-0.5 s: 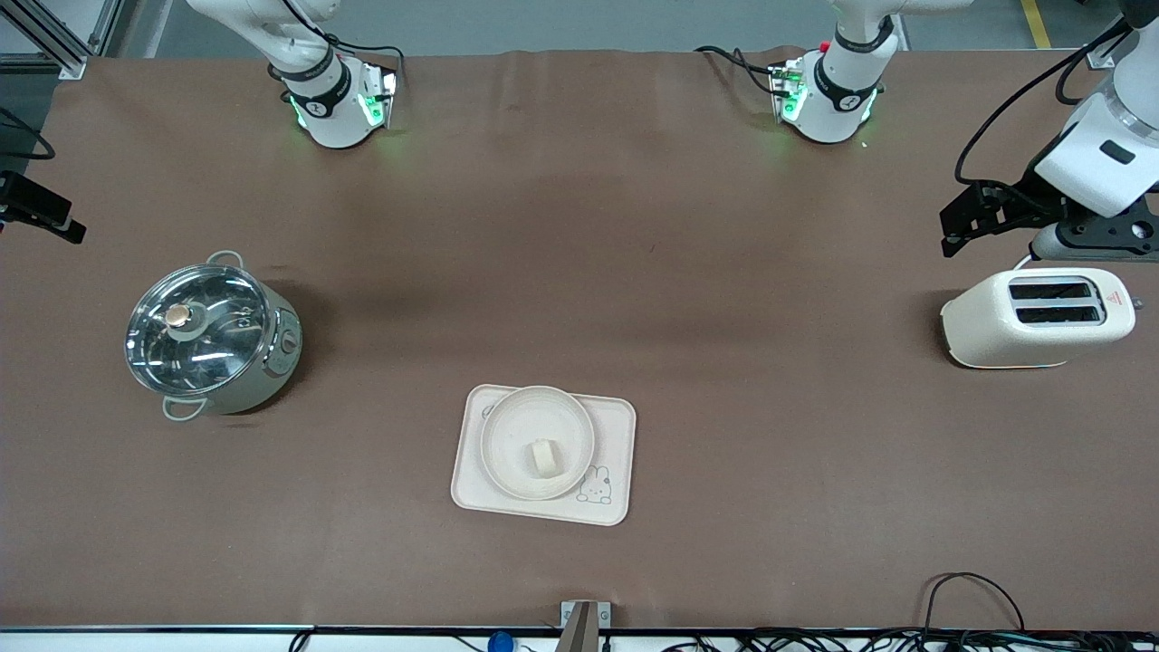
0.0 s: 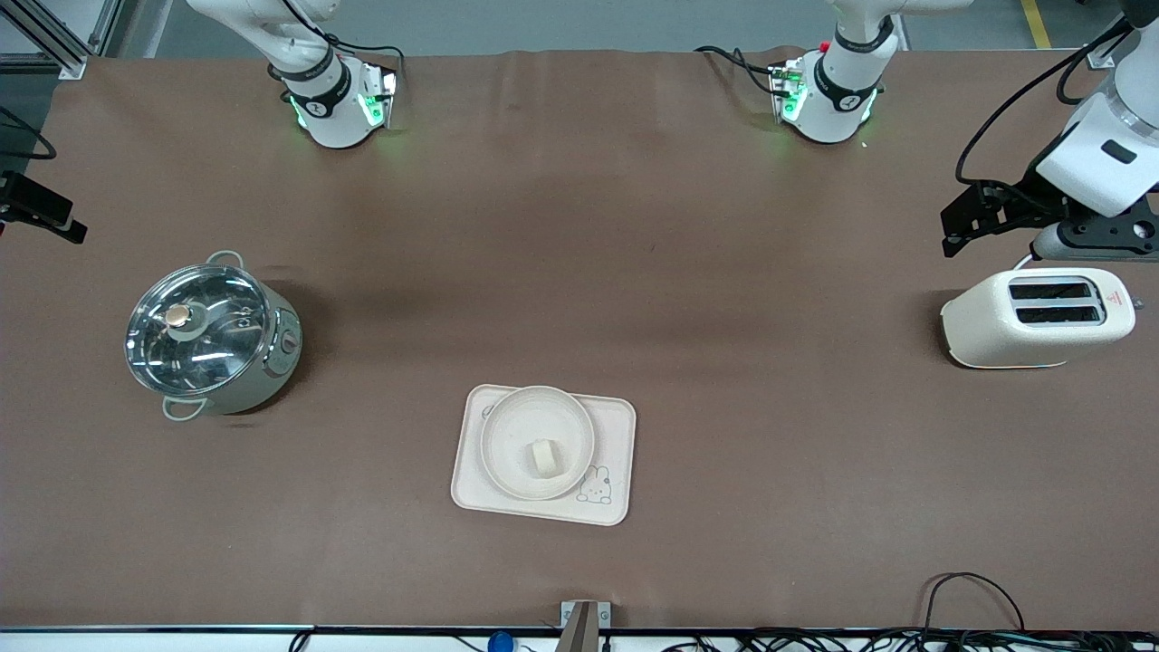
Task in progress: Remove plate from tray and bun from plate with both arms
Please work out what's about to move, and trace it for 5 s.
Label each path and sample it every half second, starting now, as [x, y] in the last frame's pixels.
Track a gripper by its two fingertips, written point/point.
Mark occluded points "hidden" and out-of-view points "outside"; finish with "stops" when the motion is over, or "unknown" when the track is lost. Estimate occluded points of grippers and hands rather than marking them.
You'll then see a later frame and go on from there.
round white plate: [536, 442] [536, 442] [536, 442] [536, 442] [536, 442] [536, 442] [536, 445] [536, 456] [559, 395] [575, 329] [577, 321]
small white bun: [545, 458] [545, 458] [545, 458] [545, 458] [545, 458] [545, 458] [544, 462] [538, 476] [564, 415] [582, 347] [584, 338]
robot's left gripper: [948, 252]/[1029, 254] [946, 253]/[1026, 255] [942, 257]/[1021, 260] [941, 258]/[1020, 261] [941, 258]/[1020, 260] [941, 258]/[1020, 260] [941, 258]/[1020, 260] [941, 258]/[1020, 260] [940, 256]/[1018, 258] [901, 235]/[974, 234] [765, 270]/[829, 266]
robot's right gripper: [3, 233]/[81, 236] [52, 260]/[125, 259] [206, 346]/[263, 346] [372, 408]/[418, 417] [445, 419]/[487, 426] [466, 424]/[491, 427] [478, 439]/[490, 441] [482, 447]/[484, 447] [506, 393]/[508, 393] [524, 326]/[525, 326] [518, 317]/[535, 318]

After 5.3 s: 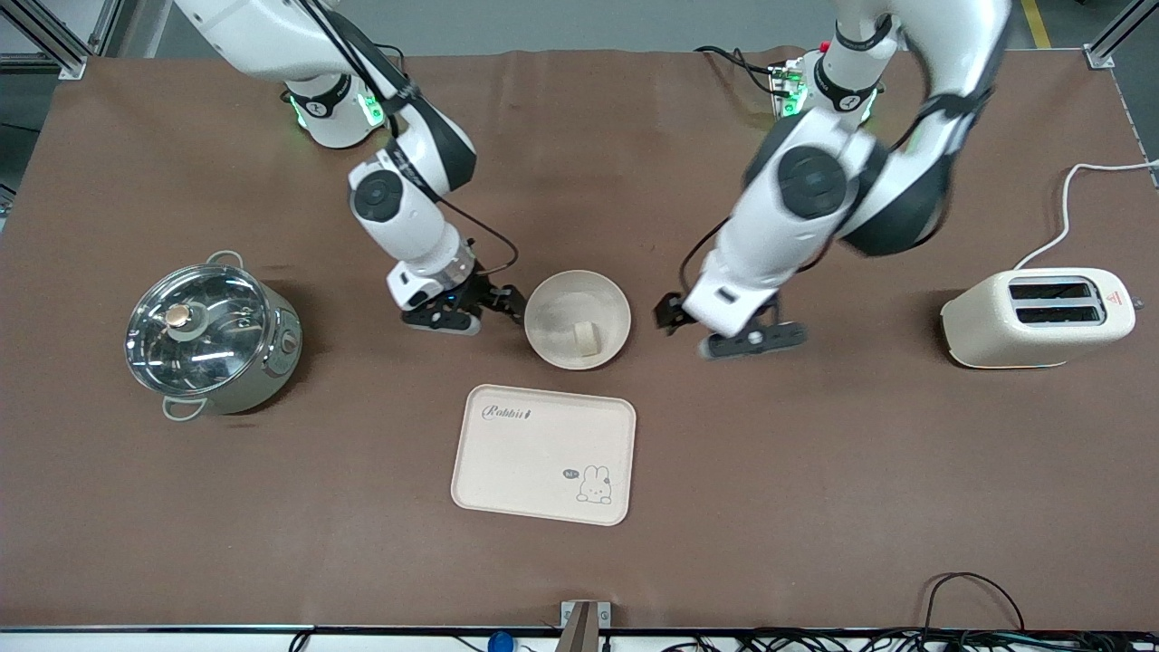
small white bun: [585, 337] hidden hidden hidden hidden [755, 415] [773, 413] [760, 412] [750, 412] stops
robot's left gripper: [669, 330]/[725, 322] [580, 344]/[629, 333] [556, 345]/[601, 333] [562, 340]/[586, 334] [578, 343]/[582, 342] [710, 387]/[713, 386] [781, 407]/[785, 407] [760, 405]/[797, 406] [762, 411]/[812, 412] [804, 402]/[865, 401] [889, 340]/[963, 340]
robot's right gripper: [480, 317]/[516, 320] [305, 353]/[359, 362] [102, 316]/[163, 330] [35, 271]/[101, 284] [12, 258]/[87, 260] outside/[75, 246] [11, 241]/[88, 239] [12, 240]/[88, 238] [8, 238]/[84, 236] [5, 237]/[81, 235] [16, 238]/[91, 235]

